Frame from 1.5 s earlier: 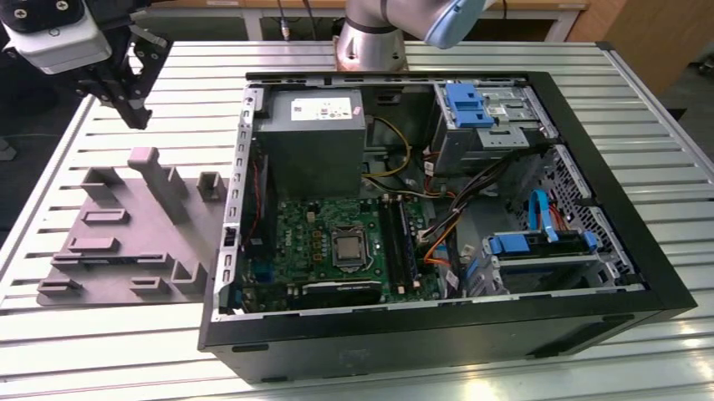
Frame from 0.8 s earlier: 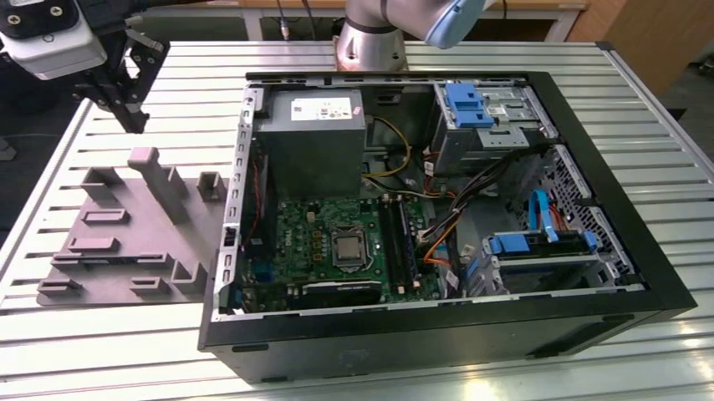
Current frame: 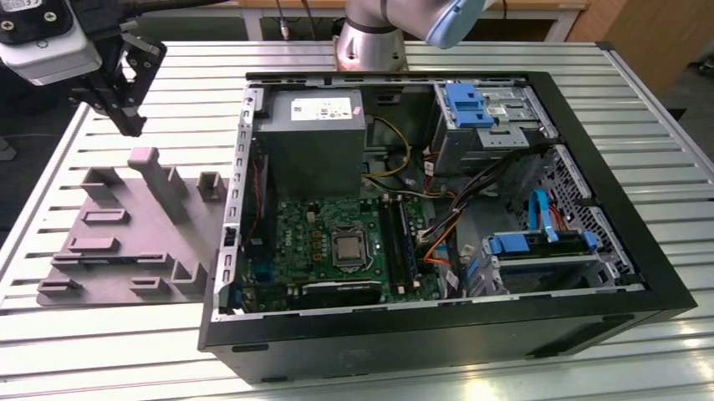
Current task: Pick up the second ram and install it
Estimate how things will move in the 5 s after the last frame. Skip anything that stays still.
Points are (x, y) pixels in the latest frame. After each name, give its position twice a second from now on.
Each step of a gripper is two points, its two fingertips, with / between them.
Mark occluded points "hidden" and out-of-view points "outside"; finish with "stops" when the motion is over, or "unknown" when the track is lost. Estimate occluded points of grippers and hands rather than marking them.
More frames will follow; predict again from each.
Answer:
gripper: (136, 136)/(135, 136) (134, 138)/(133, 138) (131, 140)/(131, 140) (128, 141)/(128, 141) (126, 143)/(125, 143) (124, 145)/(123, 145) (122, 147)/(121, 147) (119, 150)/(118, 150) (116, 153)/(115, 153) (113, 156)/(112, 156) (110, 158)/(109, 158)

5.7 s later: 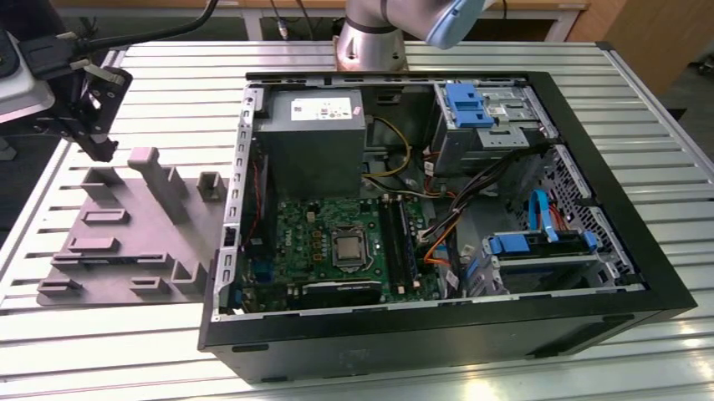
gripper: (107, 161)/(106, 161) (105, 164)/(104, 164) (103, 167)/(103, 167) (101, 171)/(100, 171) (98, 174)/(97, 174) (94, 177)/(94, 177) (89, 179)/(88, 179) (82, 180)/(81, 180) (76, 182)/(76, 182) (74, 184)/(73, 184) (71, 187)/(71, 187)

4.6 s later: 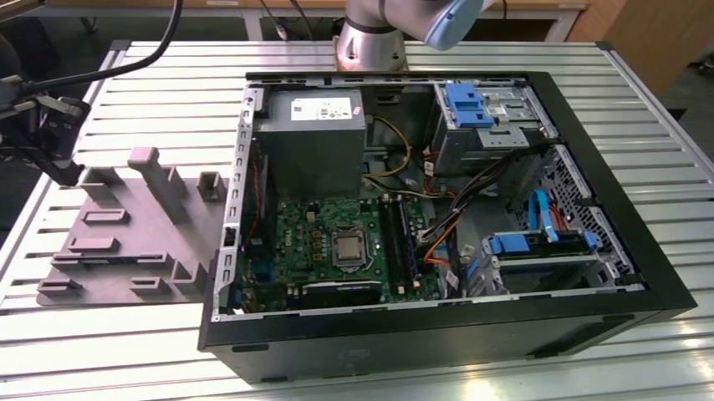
gripper: (73, 184)/(73, 184) (70, 187)/(70, 187) (67, 189)/(66, 189) (65, 192)/(64, 192) stops

